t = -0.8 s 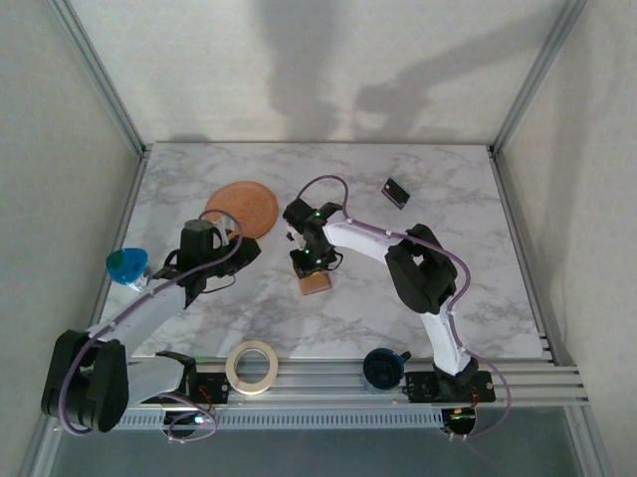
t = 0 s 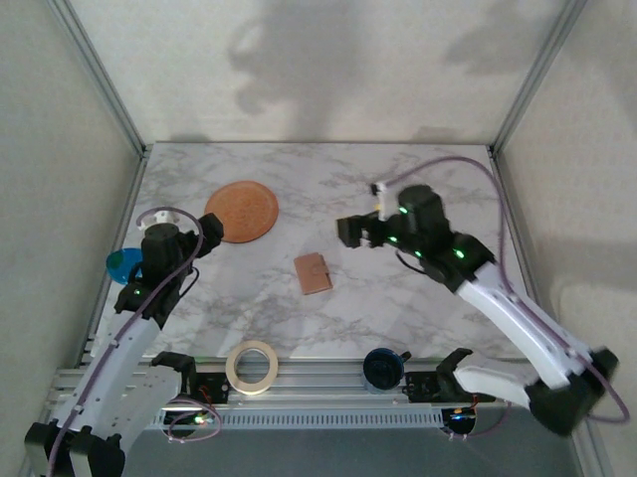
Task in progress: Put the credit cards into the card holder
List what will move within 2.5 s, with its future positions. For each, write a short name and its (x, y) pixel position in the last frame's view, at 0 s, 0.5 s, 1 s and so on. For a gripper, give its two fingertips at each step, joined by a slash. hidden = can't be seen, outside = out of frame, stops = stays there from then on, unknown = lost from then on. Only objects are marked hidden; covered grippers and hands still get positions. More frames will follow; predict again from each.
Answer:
robot's left gripper: (179, 236)/(210, 218) (168, 243)/(204, 230) (180, 241)/(217, 237) (174, 234)/(209, 229) (174, 228)/(208, 222) (174, 229)/(208, 223)
robot's right gripper: (340, 221)/(374, 209) (428, 243)/(466, 247) (429, 249)/(462, 255) (420, 234)/(453, 239) (424, 228)/(458, 235) (416, 229)/(449, 232)

